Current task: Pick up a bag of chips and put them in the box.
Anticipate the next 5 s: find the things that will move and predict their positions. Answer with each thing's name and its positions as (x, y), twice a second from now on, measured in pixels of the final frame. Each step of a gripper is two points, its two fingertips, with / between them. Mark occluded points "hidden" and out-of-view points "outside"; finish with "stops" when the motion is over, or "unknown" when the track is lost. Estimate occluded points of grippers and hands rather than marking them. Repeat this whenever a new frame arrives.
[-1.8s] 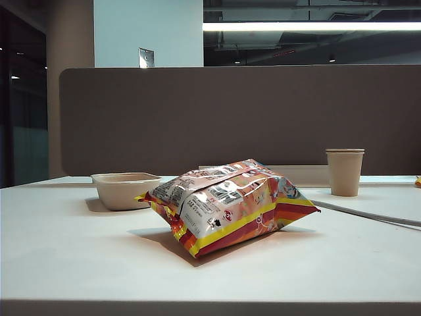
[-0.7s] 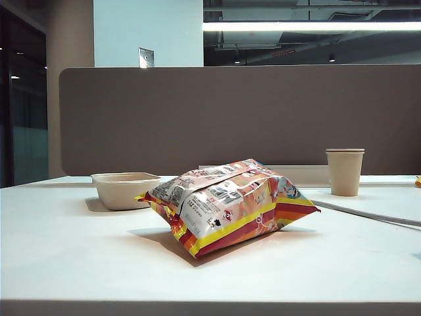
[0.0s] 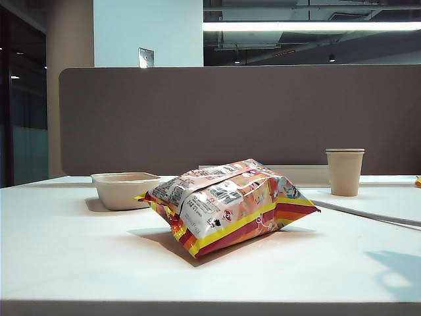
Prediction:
colorful bag of chips: (225, 205) (225, 205) (225, 205) (225, 205) (225, 205) (225, 205) (225, 205) (225, 205) (221, 204) (212, 203) (196, 202)
robot's left gripper: outside (34, 15)/(41, 4) (51, 61)/(58, 53) (42, 70)/(49, 64) (64, 65)/(79, 43) (64, 81)/(92, 45) (64, 81)/(92, 44) (65, 80)/(93, 44) (68, 76)/(95, 41) (69, 74)/(97, 39) (70, 73)/(98, 38)
robot's right gripper: (415, 32)/outside (295, 46)/(314, 68) (224, 61)/(251, 89) (233, 109)/(289, 159) (171, 124)/(219, 180) (182, 121)/(229, 173) (196, 125)/(243, 174) (212, 147)/(265, 194) (233, 141)/(276, 186) (221, 170)/(267, 212) (194, 168)/(232, 211)

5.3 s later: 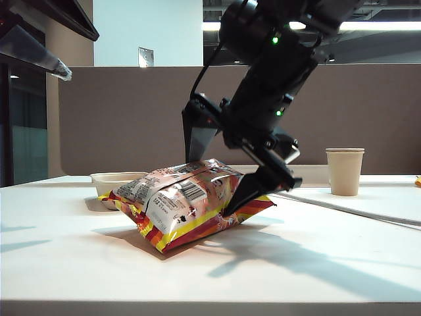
colorful bag of chips: (186, 202) (173, 200) (170, 192) (170, 160) (162, 130) (154, 120) (144, 127) (140, 130) (137, 133) (134, 135) (132, 138)
robot's left gripper: (70, 73)/(98, 38) (71, 73)/(98, 39) (70, 73)/(98, 39) (66, 76)/(95, 45) (51, 83)/(85, 63) (46, 84)/(82, 67) (33, 88)/(71, 77) (31, 91)/(70, 79) stops
robot's right gripper: (188, 174)/(223, 216) (178, 191)/(212, 230) (172, 174)/(198, 198) (175, 156)/(202, 176) (162, 91)/(186, 106) (147, 97)/(169, 111) (138, 104)/(160, 117) (134, 112)/(155, 124) (128, 117)/(149, 130) (127, 117)/(148, 129) (126, 120)/(146, 132)

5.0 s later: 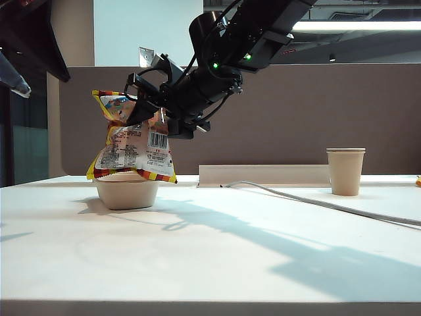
colorful bag of chips: (132, 138) (133, 141) (134, 143) (130, 154) (122, 160) stops
robot's left gripper: (31, 92)/(70, 81) (31, 92)/(70, 81) (30, 92)/(70, 81) (31, 92)/(70, 81) (31, 92)/(70, 80) (33, 90)/(72, 78) (49, 81)/(85, 57) outside outside outside outside
robot's right gripper: (126, 120)/(146, 132) (126, 123)/(147, 135) (125, 123)/(148, 135) (122, 121)/(150, 136) (120, 120)/(147, 136) (134, 56)/(162, 73) outside outside outside outside outside/(388, 7)

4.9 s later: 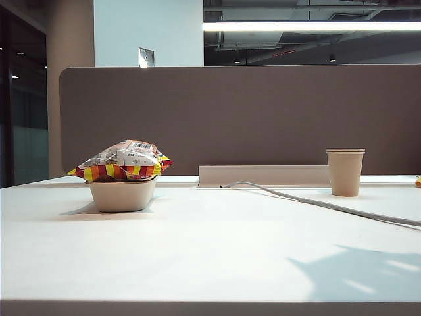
robot's right gripper: outside/(391, 0) (341, 13)/(373, 31) (345, 57)/(367, 66) (346, 94)/(367, 100) (355, 143)/(376, 147) (372, 186)/(394, 186) (391, 217)/(415, 214) (404, 205)/(405, 205) (403, 205)/(406, 205) (406, 153)/(409, 154) outside

